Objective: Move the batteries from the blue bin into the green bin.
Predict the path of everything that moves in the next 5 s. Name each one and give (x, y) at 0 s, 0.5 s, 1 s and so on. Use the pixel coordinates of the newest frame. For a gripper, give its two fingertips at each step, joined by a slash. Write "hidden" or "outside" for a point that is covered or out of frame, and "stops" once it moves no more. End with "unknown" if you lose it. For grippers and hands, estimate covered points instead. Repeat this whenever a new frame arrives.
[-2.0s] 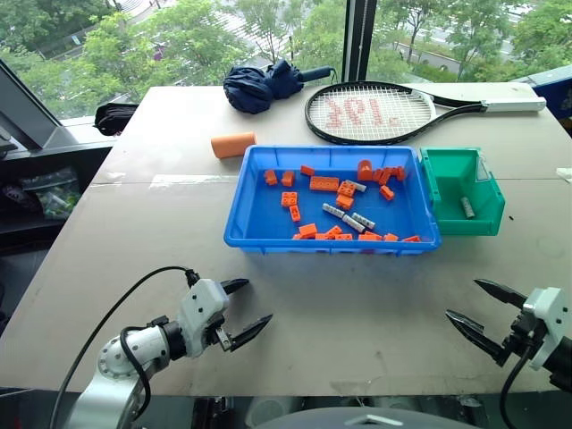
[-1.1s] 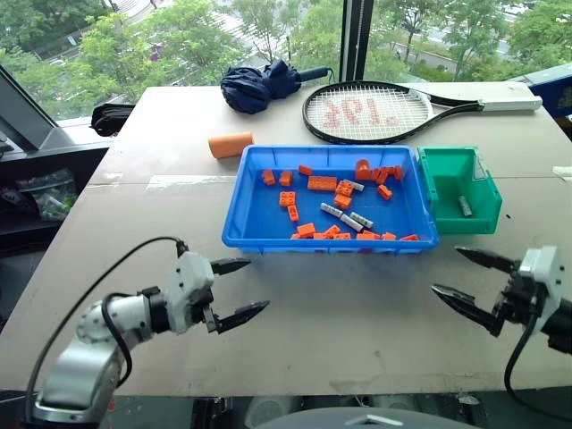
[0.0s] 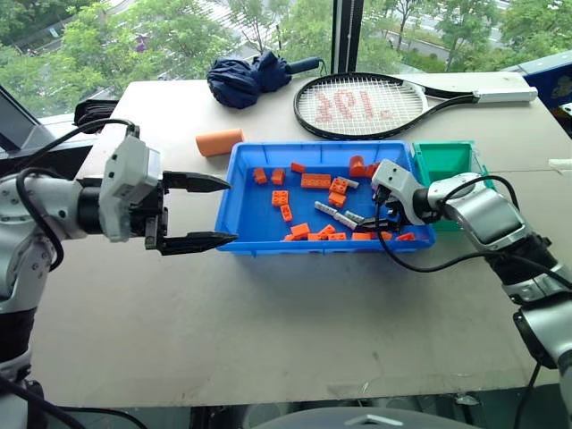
gray battery: (356, 218) (362, 196) (442, 171) (452, 185) (434, 202) hidden hidden hidden (427, 203) hidden hidden
gray battery: (345, 221) (346, 222) (343, 222) (342, 222) (338, 221) (338, 220) (356, 215) (402, 207) (448, 198) hidden hidden
gray battery: (349, 182) (350, 182) (347, 182) (345, 182) (341, 181) (341, 181) (341, 181) (341, 181) (341, 181) (337, 181) (336, 180)
gray battery: (325, 208) (327, 208) (324, 208) (322, 208) (318, 208) (318, 208) (317, 206) (316, 206) (316, 206) stops
left gripper: (231, 186)/(239, 237) (228, 181)/(235, 232) (250, 157)/(257, 209) (256, 144)/(264, 194) (243, 154)/(251, 201) (226, 172)/(231, 218) (227, 172)/(231, 218) (248, 155)/(252, 201) (268, 139)/(272, 185) (242, 154)/(249, 199) (217, 157)/(229, 202)
right gripper: (365, 219)/(354, 228) (373, 196)/(366, 203) (451, 176)/(444, 183) (473, 166)/(454, 179) (446, 162)/(416, 179) (374, 199)/(359, 210) (360, 208)/(351, 214) (405, 194)/(396, 198) (450, 180)/(441, 182) (398, 171)/(389, 177) (341, 179)/(332, 189)

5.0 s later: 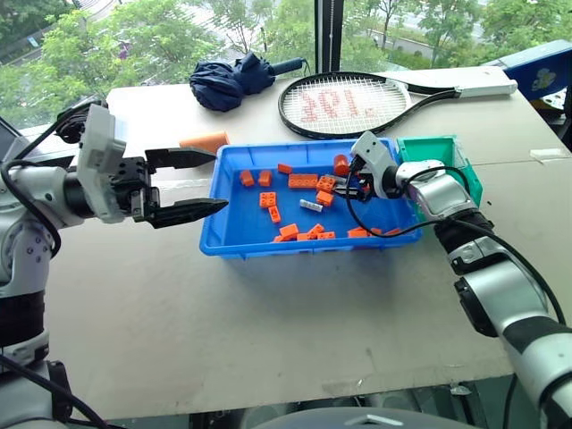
gray battery: (336, 180) (338, 181) (333, 179) (371, 182) (418, 188) (433, 191) (429, 192) (426, 193) (427, 193) (427, 193) (432, 194)
gray battery: (311, 206) (310, 206) (310, 206) (312, 205) (314, 205) (313, 206) (311, 206) (309, 206) (310, 211) (311, 211) (372, 158)
left gripper: (217, 157)/(229, 202) (217, 157)/(230, 202) (216, 156)/(230, 201) (234, 148)/(246, 194) (257, 139)/(266, 186) (250, 148)/(258, 193) (224, 167)/(236, 210) (208, 178)/(222, 220) (211, 173)/(225, 215) (213, 171)/(228, 213) (241, 148)/(254, 195)
right gripper: (341, 179)/(332, 189) (341, 177)/(333, 183) (342, 178)/(336, 185) (380, 174)/(372, 180) (427, 170)/(418, 174) (418, 169)/(406, 175) (353, 188)/(335, 201) (309, 203)/(294, 213) (311, 207)/(301, 216) (312, 207)/(303, 216) (372, 157)/(363, 165)

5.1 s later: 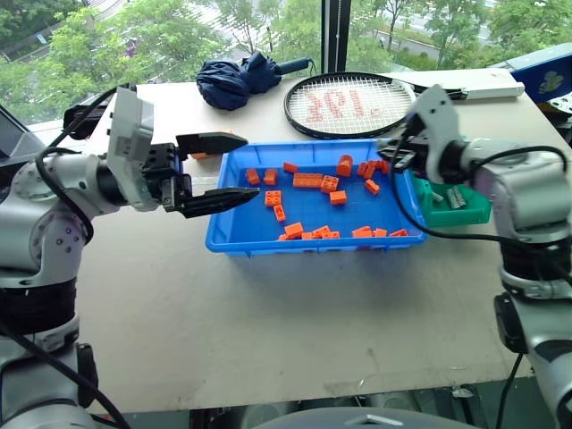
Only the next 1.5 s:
gray battery: (387, 145) (428, 164) (440, 187) (448, 201)
left gripper: (248, 142)/(260, 190) (255, 172)/(271, 216) (251, 216)/(274, 253) (248, 242)/(275, 275)
right gripper: (387, 144)/(378, 152) (439, 179)/(425, 194) (465, 223)/(444, 247) (480, 250)/(455, 279)

